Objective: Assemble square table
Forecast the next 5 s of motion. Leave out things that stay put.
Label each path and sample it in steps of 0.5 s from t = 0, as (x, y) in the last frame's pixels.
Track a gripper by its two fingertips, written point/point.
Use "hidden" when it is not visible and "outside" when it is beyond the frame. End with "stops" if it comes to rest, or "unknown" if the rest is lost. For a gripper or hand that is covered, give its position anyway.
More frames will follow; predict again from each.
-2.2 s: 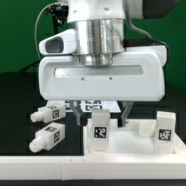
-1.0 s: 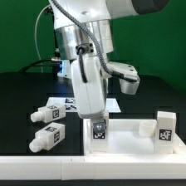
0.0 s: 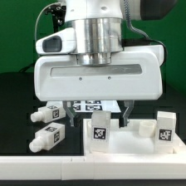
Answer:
gripper: (80, 125)/(119, 126) (90, 126)/(105, 127) (91, 124)/(97, 129) (95, 124)/(95, 129) (91, 122)/(115, 128) (80, 125)/(117, 124) (90, 125)/(105, 125) (94, 122)/(101, 126) (101, 123)/(97, 129) (104, 119)/(94, 131) (112, 96)/(105, 107)

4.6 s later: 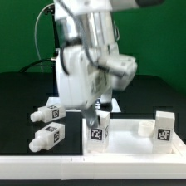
white square tabletop: (129, 140) (129, 140) (129, 140) (129, 140) (129, 140) (129, 140) (129, 140) (129, 140) (121, 137) (111, 131) (107, 129)
white table leg: (98, 133) (98, 133) (98, 133) (98, 133) (98, 133) (98, 132) (98, 132) (98, 132) (99, 129) (102, 124) (114, 119)
white table leg: (164, 133) (164, 133) (164, 133) (164, 133) (164, 133) (164, 133) (163, 133) (163, 133) (159, 127) (152, 119) (141, 111)
gripper: (106, 112)/(96, 124) (113, 96)/(105, 107) (119, 93)/(115, 104) (122, 94)/(120, 105) (117, 102)/(115, 112) (118, 120)/(117, 133) (118, 123)/(117, 134) (118, 127)/(118, 129) (109, 117)/(109, 118) (93, 119)/(94, 120) (72, 120)/(74, 120)

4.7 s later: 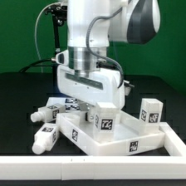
white square tabletop: (108, 131) (106, 128) (103, 124) (115, 128) (109, 123) (103, 121) (108, 122) (116, 124) (122, 128) (128, 133) (128, 138)
white table leg: (105, 123) (120, 117) (135, 111) (153, 114) (147, 108) (137, 103) (133, 102) (137, 102) (143, 105) (147, 108) (146, 112)
white table leg: (151, 117) (134, 108) (117, 98) (127, 102) (110, 98) (91, 97) (82, 99) (83, 101) (89, 104) (93, 107) (93, 109)
white table leg: (46, 138) (44, 138) (42, 139) (42, 139) (42, 139) (41, 139) stops
gripper: (87, 119)/(88, 120) (73, 120)/(75, 121) (64, 124)/(67, 124) (77, 128)/(79, 128) (75, 128)/(77, 128) (88, 131)/(89, 130) (120, 132)/(120, 131) (117, 134)/(117, 134) (135, 142)/(134, 142) (135, 147)/(134, 146) (137, 154)/(136, 153)

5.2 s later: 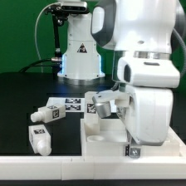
white table leg: (40, 139) (40, 139) (40, 139) (40, 139) (40, 139) (40, 139) (40, 139) (40, 139) (32, 131) (14, 110) (12, 104)
gripper: (133, 155)/(132, 154) (136, 149)/(131, 141) (133, 128)/(129, 121) (89, 115)/(102, 108) (79, 115)/(106, 110) (41, 116)/(79, 112) (19, 123)/(57, 118) (22, 146)/(56, 140) (30, 145)/(49, 141) (6, 113)/(20, 109) (10, 108)/(18, 103)

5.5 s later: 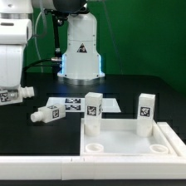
white table leg: (10, 95) (13, 95) (17, 102) (17, 109) (11, 110) stops
gripper: (12, 98)/(13, 93) (18, 95)/(11, 91) (20, 99)/(11, 96) (26, 110)/(17, 106) (19, 110)/(10, 106) (19, 107)/(1, 98) (14, 99)/(9, 86) (8, 101)/(12, 87) outside/(22, 94) outside/(28, 99) (8, 101)/(37, 101)

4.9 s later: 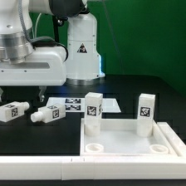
white table leg: (12, 111) (12, 111) (12, 111) (12, 111) (15, 108) (20, 101) (24, 91) (43, 86) (74, 85) (95, 86) (122, 93)
gripper: (7, 101)/(36, 101) (0, 99)/(25, 100) outside/(20, 103) (1, 108)/(21, 111) (6, 110)/(15, 111) (10, 93)/(20, 93) (9, 90)/(21, 89) (17, 74)/(32, 72) (47, 68)/(64, 67) (80, 65)/(98, 64) (130, 80)/(149, 79)

